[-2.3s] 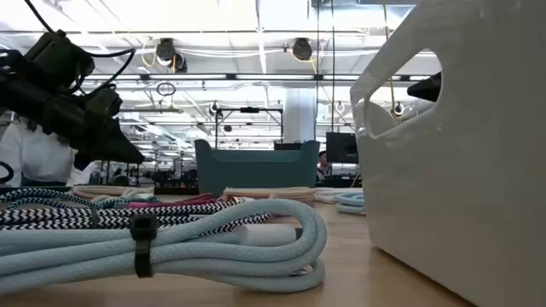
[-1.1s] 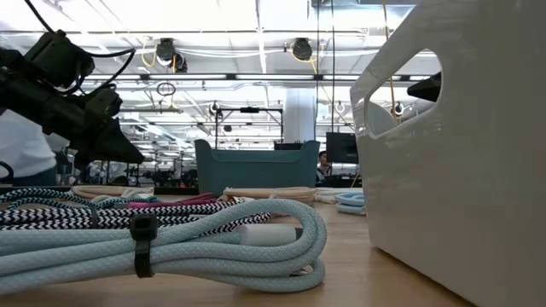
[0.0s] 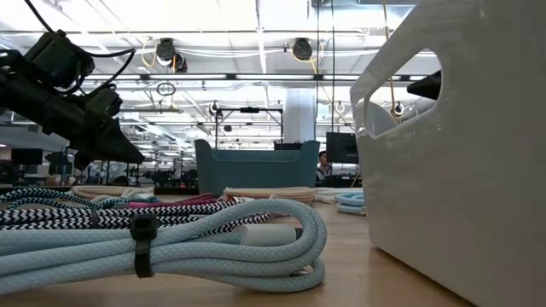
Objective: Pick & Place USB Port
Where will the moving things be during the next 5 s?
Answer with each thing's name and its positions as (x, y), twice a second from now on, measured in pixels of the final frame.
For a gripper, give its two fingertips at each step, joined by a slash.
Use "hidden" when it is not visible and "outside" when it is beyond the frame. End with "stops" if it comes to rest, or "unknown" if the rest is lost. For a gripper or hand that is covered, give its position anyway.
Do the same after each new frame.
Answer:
beige coiled cable: (111, 193) (111, 193) (111, 193) (111, 193) (111, 193) (111, 193) (111, 193) (109, 193) (119, 193) (119, 151) (185, 102)
robot's left gripper: (145, 161)/(146, 159) (145, 161)/(146, 159) (162, 70)/(162, 68) outside (202, 39)/(203, 37) (149, 111)/(151, 110) (103, 155)/(122, 161) (69, 198)/(90, 202) (90, 200)/(105, 200) (77, 175)/(80, 175) (181, 90)/(183, 89)
robot's right gripper: (406, 89)/(406, 89) (404, 91)/(404, 91) (404, 69)/(404, 69) (406, 74)/(406, 74) (406, 74)/(406, 74) (406, 75)/(406, 75) (406, 74)/(406, 74) (405, 73)/(405, 73) (404, 73)/(404, 73) (404, 69)/(404, 69) (402, 73)/(402, 73)

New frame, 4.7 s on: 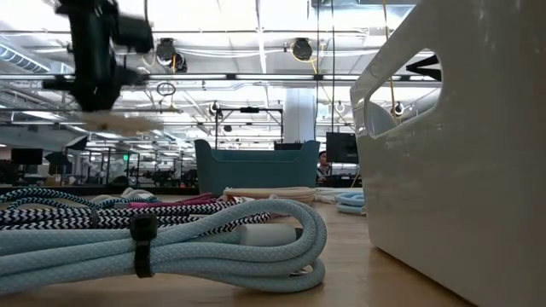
beige coiled cable: (116, 123) (230, 89) (259, 121) (256, 138) (253, 150) hidden hidden hidden hidden hidden hidden
robot's left gripper: (106, 130)/(109, 130) (220, 109)/(222, 108) (246, 132)/(248, 132) (245, 150)/(247, 150) (242, 155)/(243, 155) (238, 151)/(247, 151) (247, 68)/(257, 58) (231, 17)/outside (157, 48)/(186, 40) (116, 93)/(146, 95) (72, 149)/(102, 155)
robot's right gripper: (404, 70)/(404, 70) (400, 73)/(400, 73) (398, 74)/(398, 74) (398, 74)/(398, 74) (398, 74)/(398, 74) (398, 74)/(398, 74) (398, 74)/(398, 74) (397, 66)/(397, 66) (397, 54)/(397, 54) outside outside

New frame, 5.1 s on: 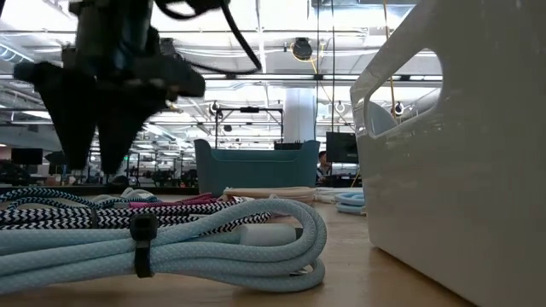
white coiled cable: (124, 198) (125, 199) (139, 187) (155, 158) hidden hidden hidden hidden hidden hidden hidden
robot's left gripper: (75, 165)/(106, 170) (93, 201)/(122, 205) (113, 182)/(118, 182) (179, 116)/(180, 116) outside outside outside outside outside outside outside
robot's right gripper: outside outside/(363, 10) outside/(365, 1) outside/(364, 5) outside/(358, 3) outside/(350, 5) outside/(350, 2) outside outside outside outside

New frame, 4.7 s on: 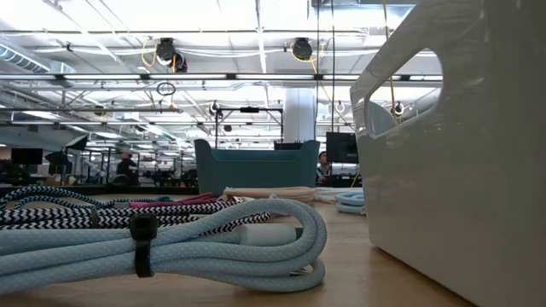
teal and black braided cable: (80, 200) (80, 200) (80, 200) (80, 200) (80, 200) (80, 200) (83, 200) (108, 143) hidden hidden hidden
white plastic bin: (461, 152) (467, 153) (470, 153) stops
robot's left gripper: outside outside outside outside (131, 96)/(141, 81) (99, 163)/(109, 157) (79, 194)/(86, 199) (80, 182)/(81, 182) outside outside outside

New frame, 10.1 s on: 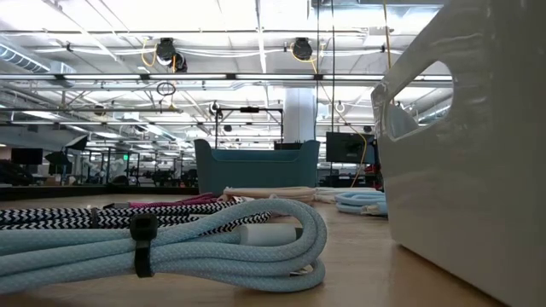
beige coiled cable: (270, 195) (270, 195) (270, 195) (271, 184) (276, 157) (277, 136) (265, 142) (253, 147) (244, 152) hidden hidden
robot's left gripper: outside (221, 52)/(224, 50) (241, 156)/(257, 148) (243, 178)/(264, 179) (234, 198)/(240, 199) (267, 115)/(271, 113) (235, 122)/(238, 121) (229, 147)/(232, 147) (214, 153)/(223, 154) (225, 123)/(236, 121) (249, 1)/outside
robot's right gripper: outside (392, 6)/(394, 13) (377, 16)/(378, 27) (373, 8)/(374, 21) outside/(379, 8) outside/(378, 6) outside/(376, 1) outside/(378, 2) outside/(377, 2) outside/(378, 3) (385, 6)/(384, 19)

